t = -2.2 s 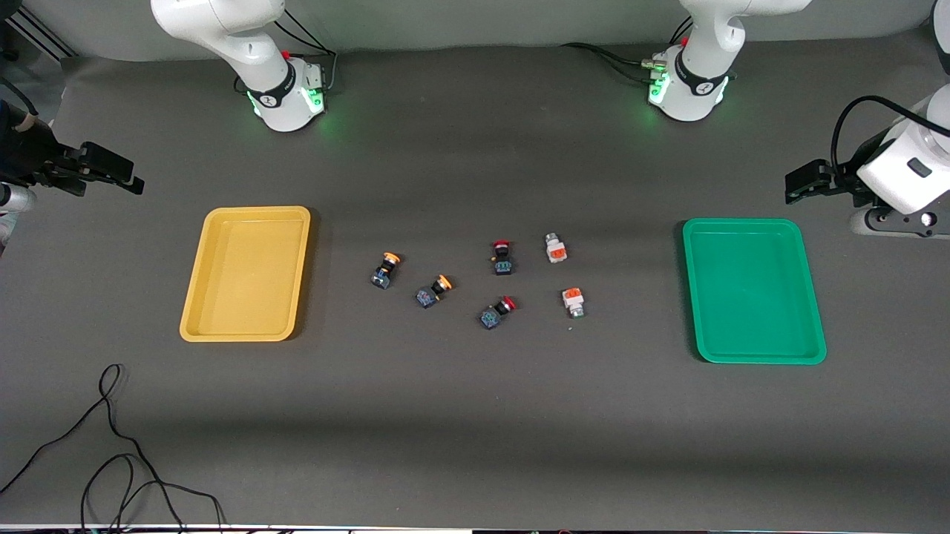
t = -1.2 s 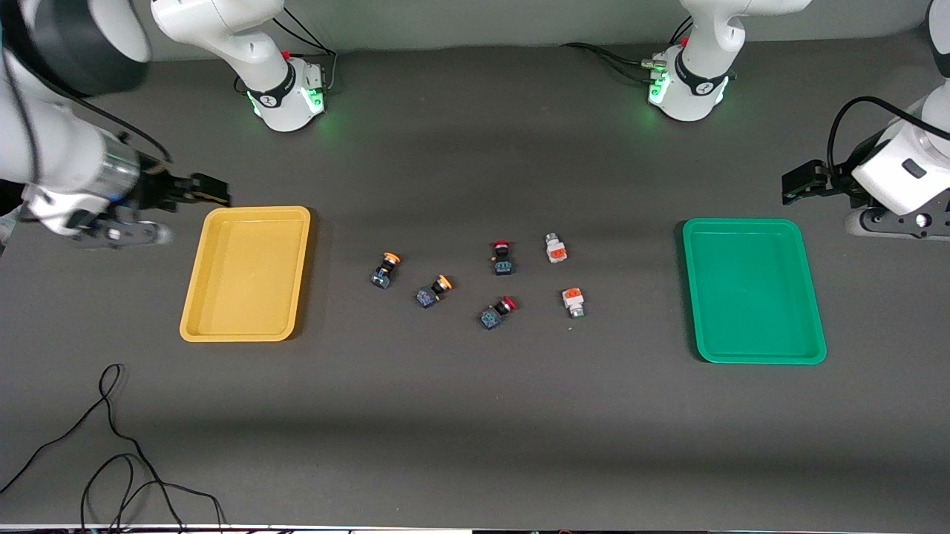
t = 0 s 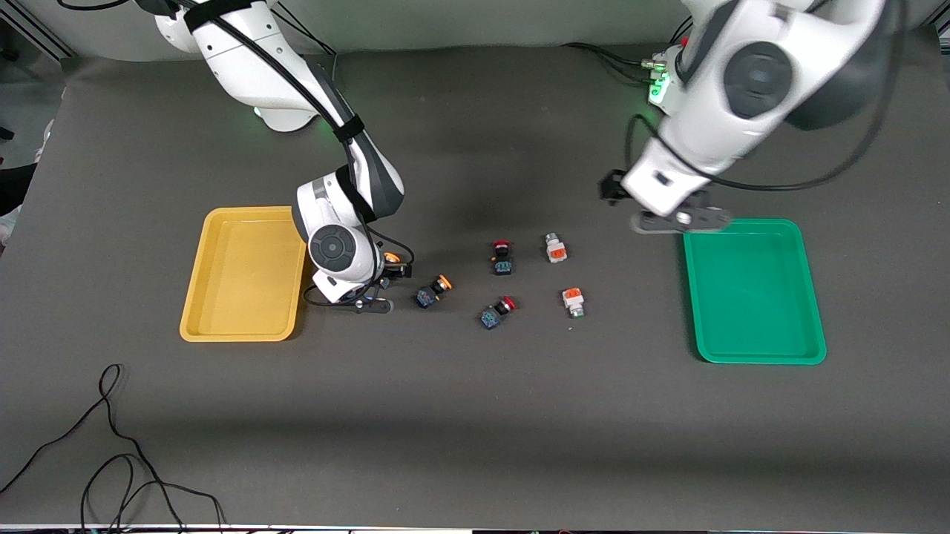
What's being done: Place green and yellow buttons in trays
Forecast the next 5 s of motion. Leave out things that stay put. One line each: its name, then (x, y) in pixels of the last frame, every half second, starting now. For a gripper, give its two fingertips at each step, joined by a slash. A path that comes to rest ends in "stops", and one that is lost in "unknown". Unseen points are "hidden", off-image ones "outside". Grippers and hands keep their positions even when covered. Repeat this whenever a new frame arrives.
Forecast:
yellow-capped black button: (386, 270) (386, 270) (386, 270) (386, 270) (281, 278) (210, 275) (230, 279) stops
white and orange button: (555, 248) (555, 248) hidden hidden hidden hidden hidden (785, 251) (758, 271) (733, 287) (729, 289)
robot's left gripper: (613, 201)/(665, 199) (553, 195)/(600, 189) (543, 229)/(584, 222) (538, 252)/(575, 243) (542, 255)/(565, 248) (549, 265)/(566, 260) (600, 244)/(620, 238) (741, 244)/(763, 241) (751, 281)/(770, 280) (719, 291)/(740, 291) (753, 291)/(797, 289)
robot's right gripper: (360, 270)/(398, 273) (364, 272)/(400, 276) (371, 273)/(402, 277) (378, 275)/(391, 277) (279, 283)/(294, 283) (199, 276)/(213, 276) (218, 278)/(233, 277) (220, 278)/(253, 275) (333, 275)/(370, 283) (409, 283)/(444, 297) (414, 293)/(445, 307)

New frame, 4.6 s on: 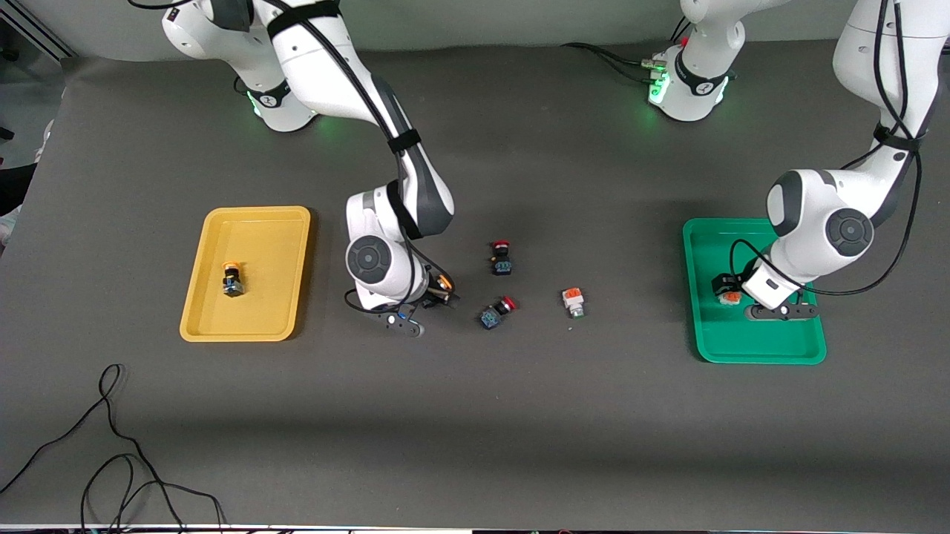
yellow-capped black button: (433, 291) (436, 292) (415, 295) (364, 288) (303, 278) (257, 271) stops
white and orange button: (573, 303) (573, 303) (573, 303) hidden hidden hidden hidden hidden hidden (779, 282) (772, 283)
robot's left gripper: (718, 293)/(747, 292) (782, 284)/(831, 281) (725, 278)/(776, 272) (598, 269)/(649, 266) (558, 288)/(601, 281) (557, 302)/(594, 291) (563, 302)/(582, 295) (576, 309)/(593, 302) (652, 268)/(674, 264) (794, 281)/(815, 279) (769, 288)/(787, 288)
robot's right gripper: (413, 287)/(447, 301) (418, 294)/(443, 305) (415, 301)/(430, 308) (304, 303)/(321, 308) (268, 281)/(283, 281) (246, 278)/(265, 275) (242, 288)/(277, 282) (233, 286)/(275, 279) (166, 260)/(213, 252) (142, 215)/(193, 208) (121, 213)/(172, 210)

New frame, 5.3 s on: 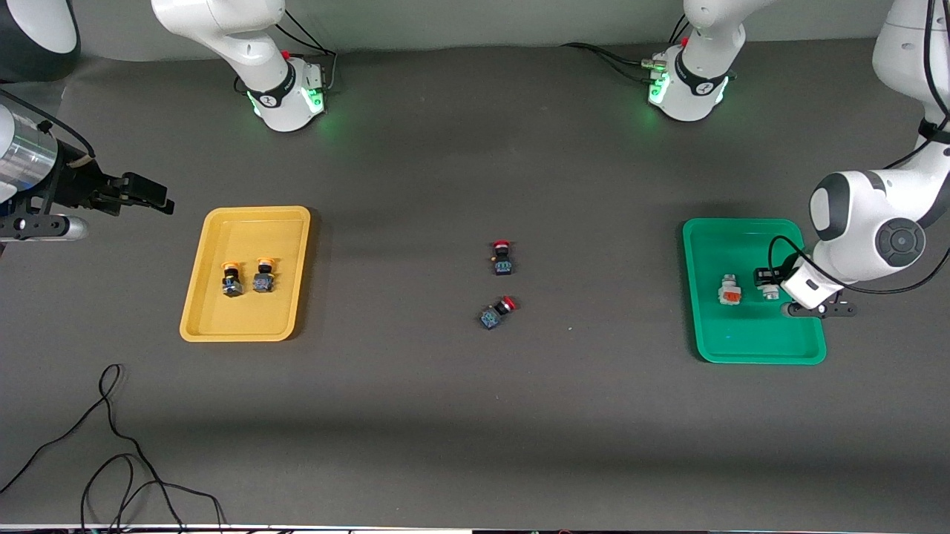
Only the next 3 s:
robot's left gripper: (758, 282)/(775, 282) (765, 280)/(805, 280) (842, 254)/(896, 255) (847, 220)/(907, 224) (807, 203)/(868, 210) (787, 198)/(848, 205) (788, 197)/(849, 204)
robot's right gripper: (121, 211)/(171, 209) (120, 209)/(170, 207) (122, 209)/(172, 207) (122, 209)/(172, 207) (119, 203)/(169, 201) (103, 209)/(155, 208) (92, 216)/(145, 213)

